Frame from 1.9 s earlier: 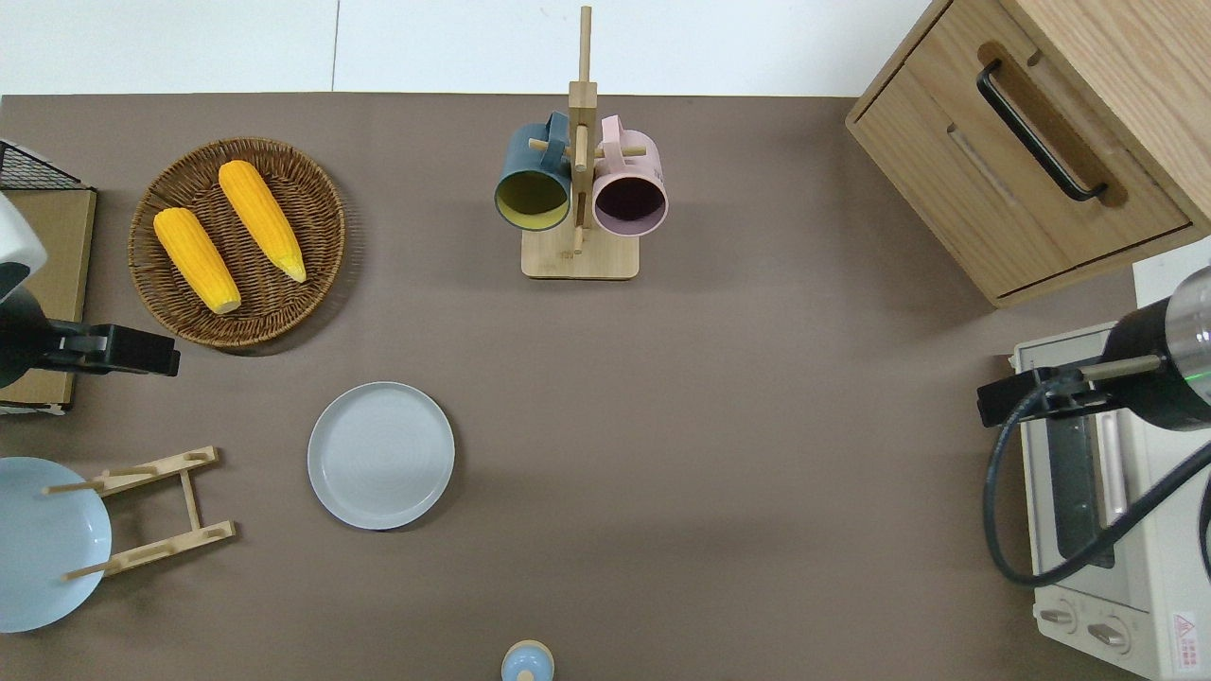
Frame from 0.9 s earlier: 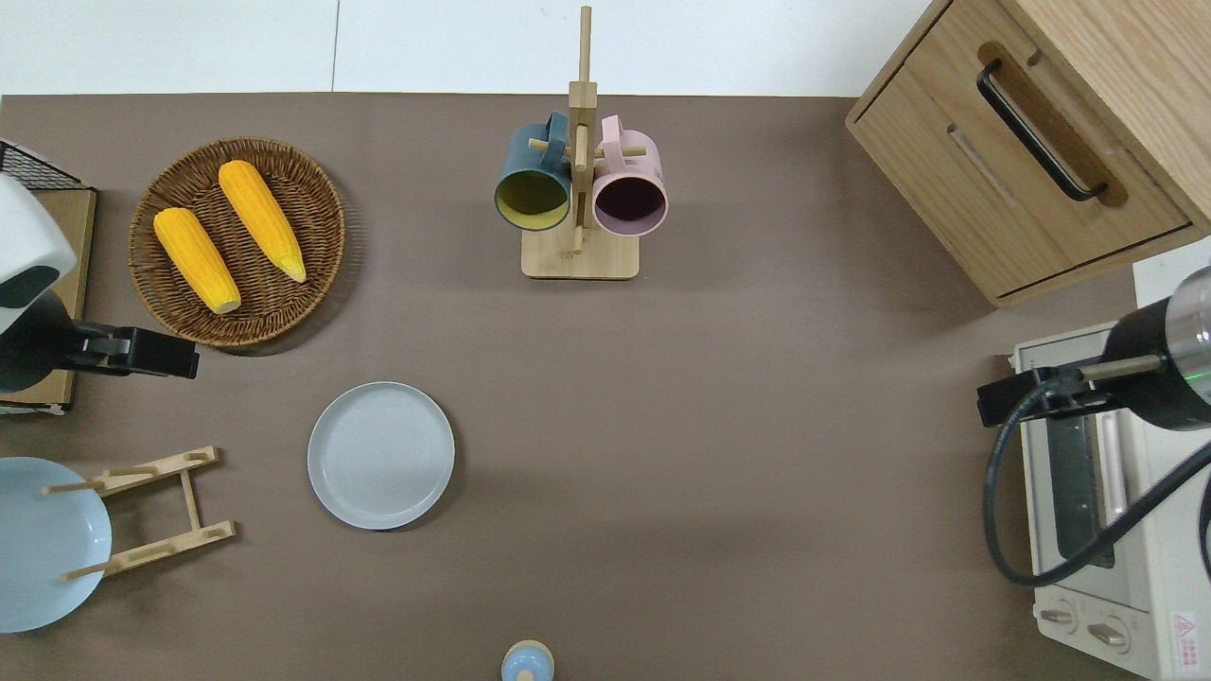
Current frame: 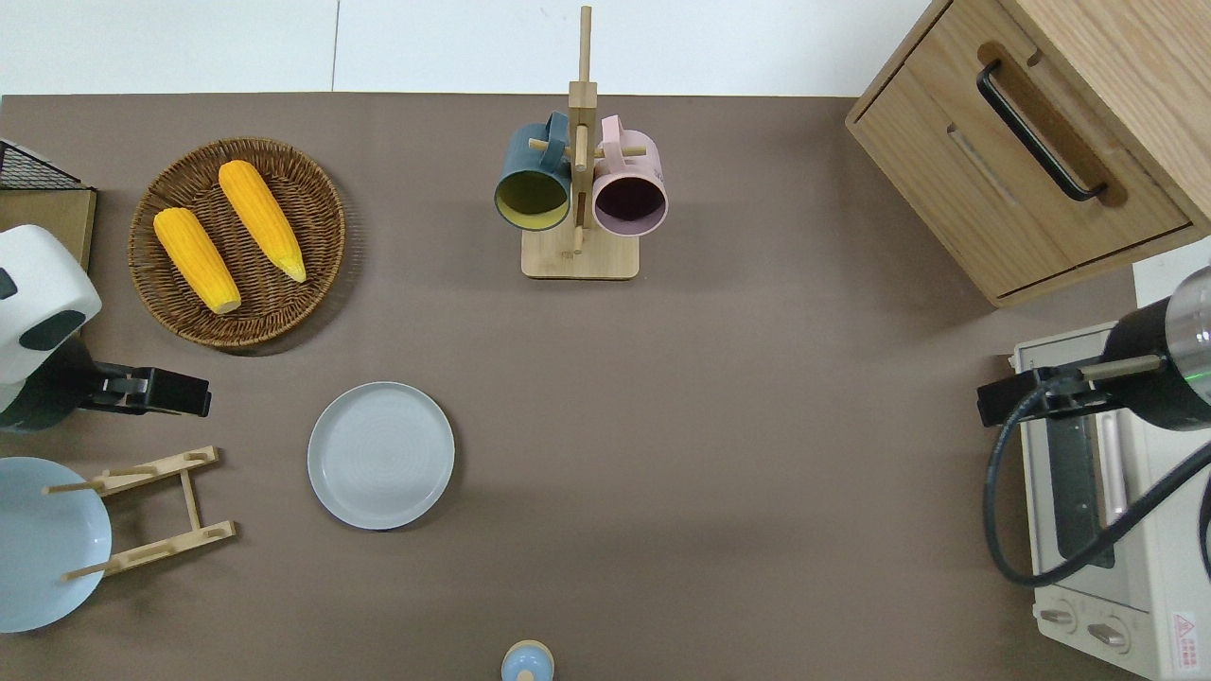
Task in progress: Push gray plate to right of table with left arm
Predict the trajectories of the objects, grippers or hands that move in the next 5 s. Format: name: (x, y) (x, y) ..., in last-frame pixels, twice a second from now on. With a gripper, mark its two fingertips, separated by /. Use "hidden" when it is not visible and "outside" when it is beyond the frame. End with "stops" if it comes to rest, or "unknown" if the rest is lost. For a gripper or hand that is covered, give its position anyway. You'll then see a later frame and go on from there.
gray plate: (380, 456) (380, 456) (380, 456) (380, 456) (380, 456) (380, 456) (380, 456) (380, 456) (386, 456) (404, 462) (422, 467)
robot's left gripper: (200, 406)/(102, 401) (229, 420)/(138, 417) (251, 432)/(166, 430) (285, 442)/(206, 444) (304, 452)/(229, 455) (323, 466)/(252, 469) (345, 478)/(277, 480) (354, 479)/(289, 481) (331, 478)/(315, 478) (325, 474)/(322, 475) (362, 477)/(361, 477)

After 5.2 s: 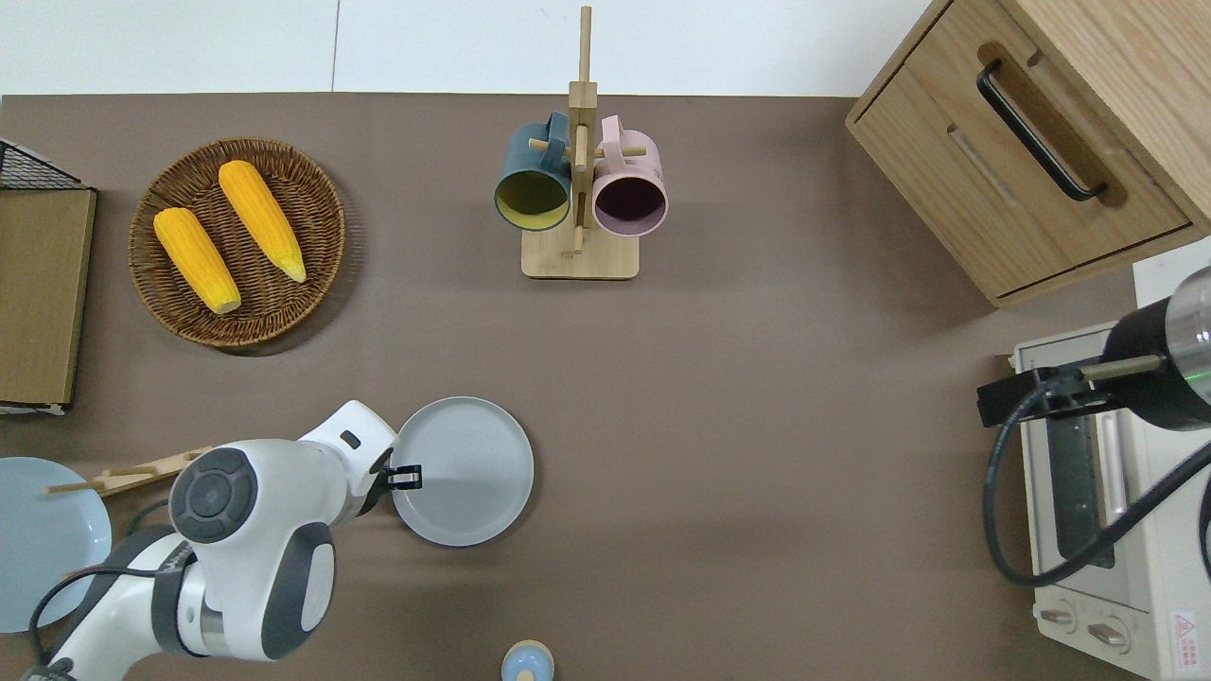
gray plate: (460, 471) (536, 473) (616, 475) (691, 474) (742, 467) (758, 463) stops
robot's left gripper: (393, 481)/(392, 481) (471, 486)/(470, 487) (556, 493)/(555, 493) (632, 497)/(631, 497) (679, 490)/(678, 490) (693, 485)/(682, 489) (685, 464)/(622, 479) (629, 450)/(554, 464) (523, 431)/(442, 441) (394, 417)/(306, 420) (260, 392)/(163, 390)

